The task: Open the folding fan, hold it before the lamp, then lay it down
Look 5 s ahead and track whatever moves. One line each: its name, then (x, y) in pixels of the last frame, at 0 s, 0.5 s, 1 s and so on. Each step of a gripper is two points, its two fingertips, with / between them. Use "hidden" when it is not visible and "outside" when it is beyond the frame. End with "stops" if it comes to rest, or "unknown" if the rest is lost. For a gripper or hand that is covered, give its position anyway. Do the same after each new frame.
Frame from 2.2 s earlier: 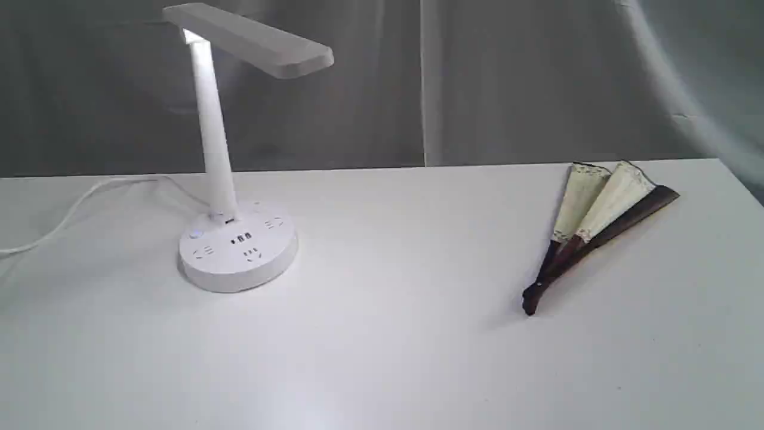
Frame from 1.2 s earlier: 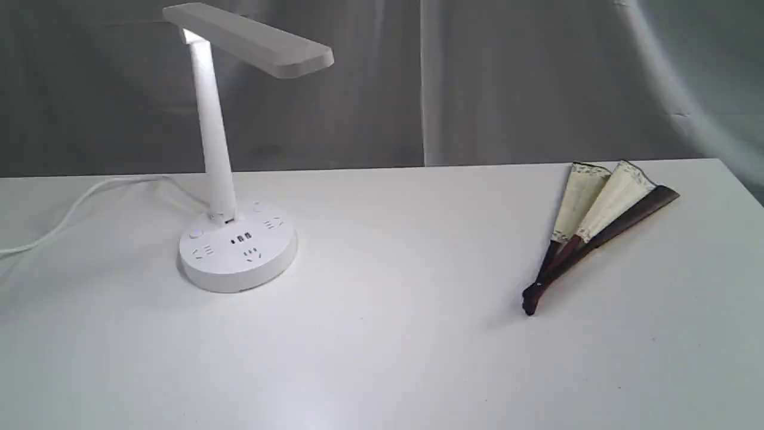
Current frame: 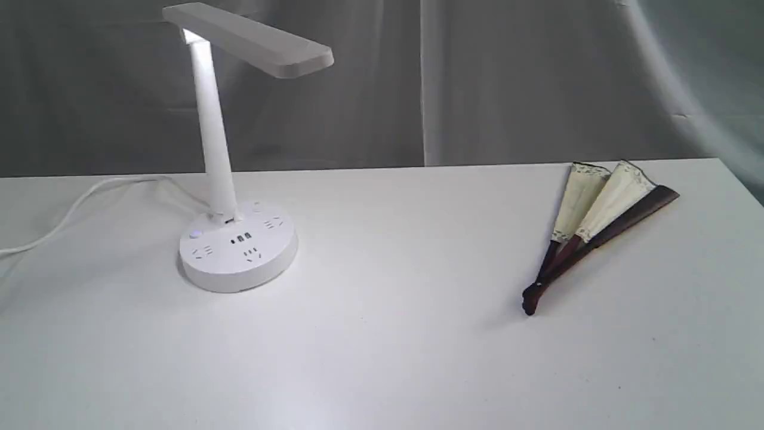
robot's left gripper: outside outside outside (2, 324)/(6, 324) (87, 338)/(91, 338) (130, 362)/(133, 362) (134, 355)/(137, 355) (137, 345)/(140, 346) (137, 343)/(140, 343) (142, 334)/(145, 334) (151, 345)/(154, 345)
robot's right gripper: outside outside (760, 295)/outside (691, 252)/(726, 264) (644, 245)/(675, 255) (605, 263)/(635, 274) (554, 252)/(589, 277) (554, 253)/(587, 278) (542, 255)/(569, 284) (570, 237)/(595, 268) (576, 218)/(594, 252)

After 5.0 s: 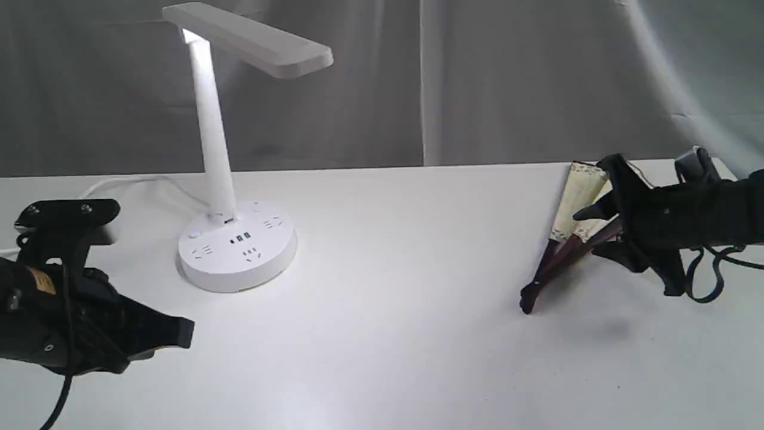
folding paper fan: (594, 222) (594, 222) (593, 222) (591, 222) (571, 221) (532, 217) (511, 222) (511, 252) (508, 273) (506, 282) (505, 282)
robot's left gripper: (151, 345)/(154, 345) (152, 339)/(155, 339) (153, 336)/(156, 336) (153, 335)/(156, 335) (155, 329)/(157, 329) (154, 329)/(158, 329) (134, 354)/(167, 358) (197, 358)/(224, 372) (234, 261)/(263, 269) (230, 261)/(258, 270) (264, 287)/(286, 279)
robot's right gripper: (576, 218)/(594, 252) (582, 225)/(597, 258) (596, 221)/(609, 250) (588, 227)/(596, 246) (576, 228)/(579, 236) (534, 209)/(535, 214) (523, 226)/(524, 231) (530, 250)/(531, 256) (533, 290)/(535, 295) (533, 300)/(535, 304) (533, 301)/(535, 306)

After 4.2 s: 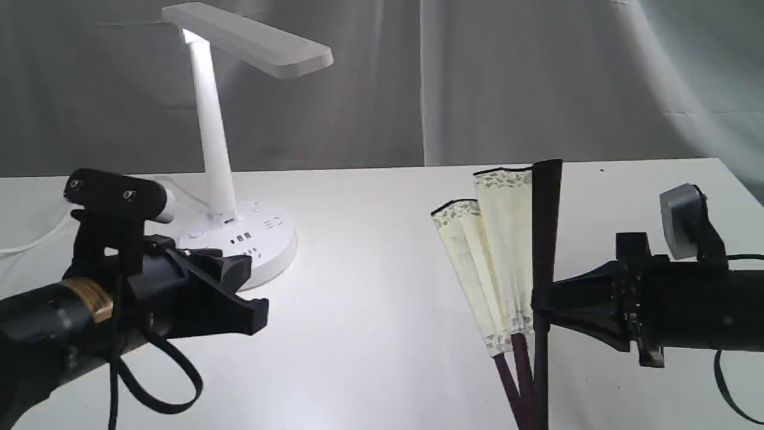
folding paper fan: (507, 282) (506, 282) (504, 282) (487, 283) (471, 286) (449, 294) (444, 296) (431, 303) (432, 315) (432, 321) (435, 328)
robot's left gripper: (225, 263)/(253, 270) (245, 260)/(271, 264) (313, 281)/(331, 269) (378, 287)/(396, 244) (399, 291)/(402, 243) (404, 286)/(403, 238) (409, 274)/(408, 233) (410, 271)/(410, 238) (417, 264)/(417, 260) (420, 273)/(420, 270) (427, 283)/(427, 281)
robot's right gripper: (533, 299)/(535, 303) (533, 301)/(535, 305) (533, 302)/(535, 307) (529, 301)/(531, 306) (503, 307)/(505, 311) (478, 316)/(480, 320) (478, 317)/(480, 321) (458, 336)/(460, 340) (455, 332)/(461, 343) (453, 303)/(462, 324) (462, 289)/(478, 318)

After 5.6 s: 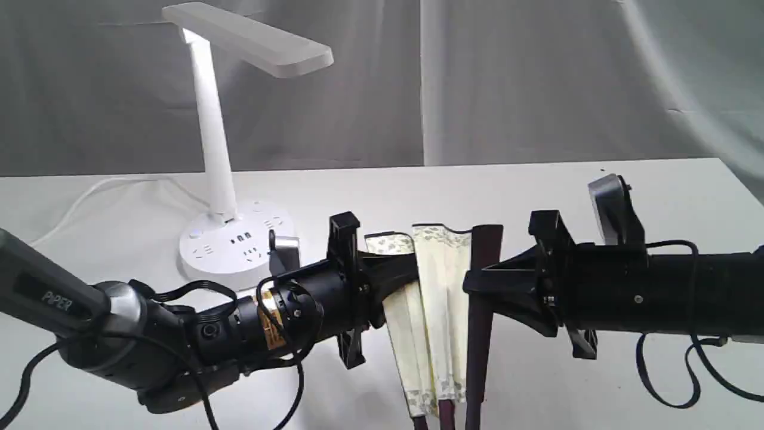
folding paper fan: (436, 322) (437, 319) (437, 315) (441, 308) (449, 307) (446, 299) (460, 264) (473, 226) (494, 205) (512, 197) (531, 195)
robot's left gripper: (431, 268)/(431, 266) (425, 279)/(426, 259) (420, 283)/(421, 273) (417, 287)/(418, 265) (418, 292)/(419, 262) (414, 269)/(414, 265) (376, 221)/(376, 218) (305, 208)/(305, 205) (307, 202)/(307, 200) (315, 207)/(315, 204) (325, 216)/(325, 213)
robot's right gripper: (467, 283)/(472, 292) (468, 285)/(471, 291) (468, 288)/(471, 293) (467, 266)/(470, 272) (474, 266)/(477, 271) (478, 252)/(480, 258) (533, 218)/(534, 224) (630, 191)/(630, 197) (694, 182)/(694, 189) (747, 188)/(746, 196) outside

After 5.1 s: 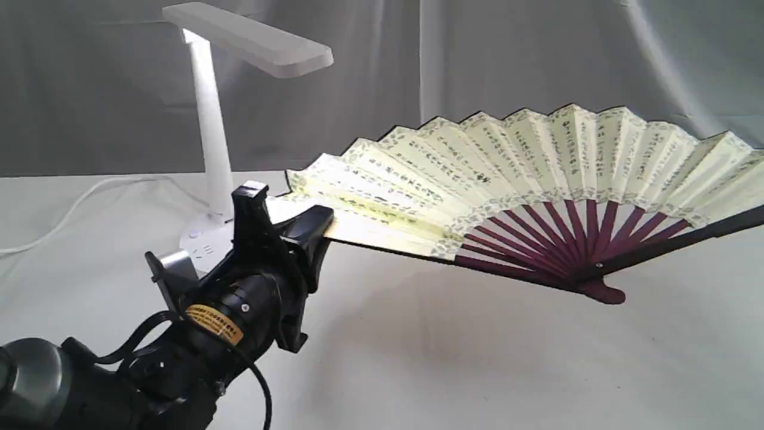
folding paper fan: (535, 195) (528, 193) (514, 194) (477, 196) (426, 198) (365, 192) (335, 171) (321, 167) (317, 161) (309, 149) (303, 146)
robot's left gripper: (325, 216)/(324, 213) (318, 211)/(317, 209) (300, 221)/(299, 218) (261, 233)/(260, 230) (182, 247)/(181, 244) (111, 249)/(109, 246) (76, 236)/(74, 233) (55, 234)/(53, 231) (58, 233)/(55, 230) (21, 203)/(18, 199) (12, 198)/(9, 194)
robot's right gripper: outside outside outside outside (718, 187)/(716, 196) (668, 182)/(666, 191) (657, 163)/(656, 173) (638, 140)/(636, 150) (638, 140)/(636, 150) (637, 133)/(635, 144) (637, 132)/(635, 144)

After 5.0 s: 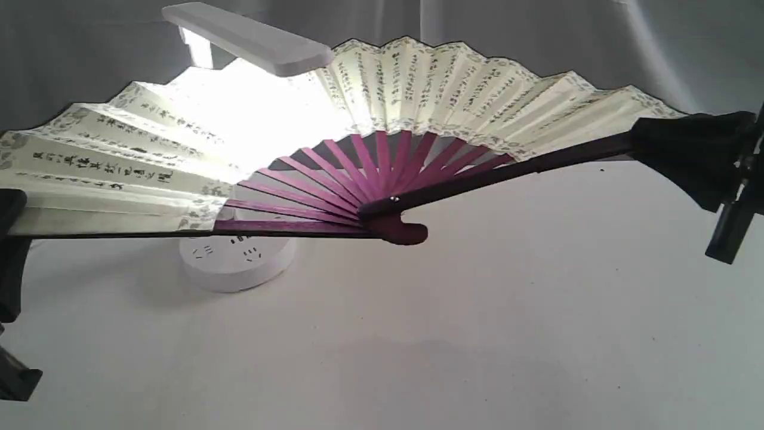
folding paper fan: (303, 146) (303, 146) (323, 163) (347, 185) (371, 207) (429, 219) (472, 246) (492, 266) (506, 281) (513, 285) (513, 279)
robot's left gripper: (12, 198)/(9, 194) (12, 199)/(9, 196) (15, 201)/(11, 198) (43, 233)/(40, 230) (96, 257)/(95, 254) (183, 245)/(182, 242) (246, 261)/(245, 258) (278, 283)/(278, 280) (280, 311)/(278, 288) (265, 317)/(267, 277) (269, 299)/(280, 264)
robot's right gripper: (637, 132)/(635, 144) (638, 132)/(635, 144) (638, 132)/(635, 144) (633, 149)/(631, 160) (648, 180)/(648, 191) (694, 205)/(696, 216) (724, 234)/(726, 246) (727, 288)/(730, 300) (730, 299)/(734, 310) (734, 292)/(754, 335) (727, 296)/(761, 351)

